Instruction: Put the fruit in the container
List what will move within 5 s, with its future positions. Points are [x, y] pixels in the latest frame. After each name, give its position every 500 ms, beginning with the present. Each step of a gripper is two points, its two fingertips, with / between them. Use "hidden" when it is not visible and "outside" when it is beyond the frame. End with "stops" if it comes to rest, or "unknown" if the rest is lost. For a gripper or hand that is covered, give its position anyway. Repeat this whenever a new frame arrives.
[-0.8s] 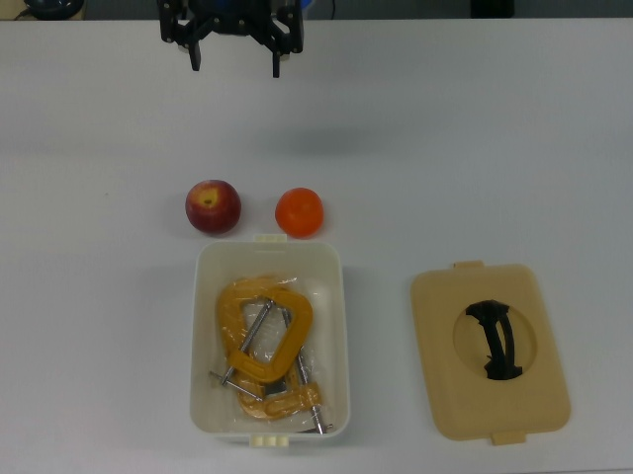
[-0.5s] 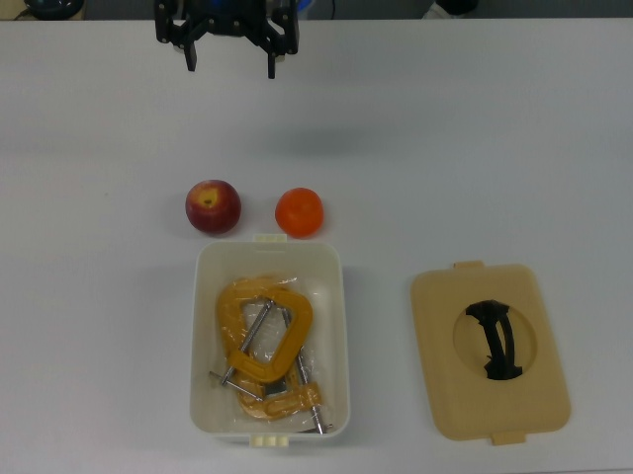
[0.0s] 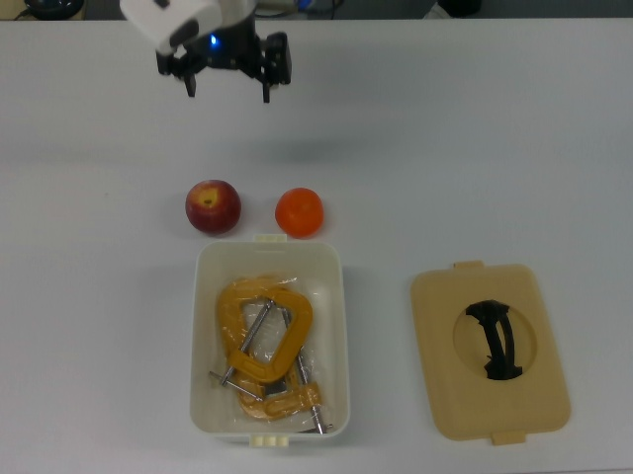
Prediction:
red apple: [213, 207] [213, 207] [213, 208] [202, 197] [192, 201] [266, 291] [246, 307] [240, 303] stops
gripper: [195, 90]/[264, 96] [185, 159]/[245, 162] [186, 201]/[243, 204] [176, 196]/[231, 198] [159, 193]/[225, 198] [234, 287]/[297, 289] [232, 258]/[301, 267] [249, 196]/[311, 194] [282, 203]/[336, 193] [283, 218]/[329, 210] [280, 208]/[330, 202]

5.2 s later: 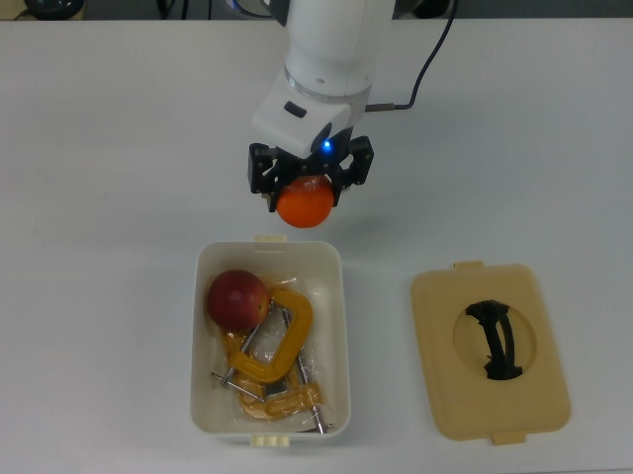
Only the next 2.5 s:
orange fruit: [305, 200] [300, 277] [301, 288] [309, 306] stops
gripper: [274, 207]/[329, 203] [272, 281]/[330, 284] [254, 261]/[322, 272] [234, 157]/[303, 169] [203, 91]/[276, 105] [211, 82]/[283, 90]

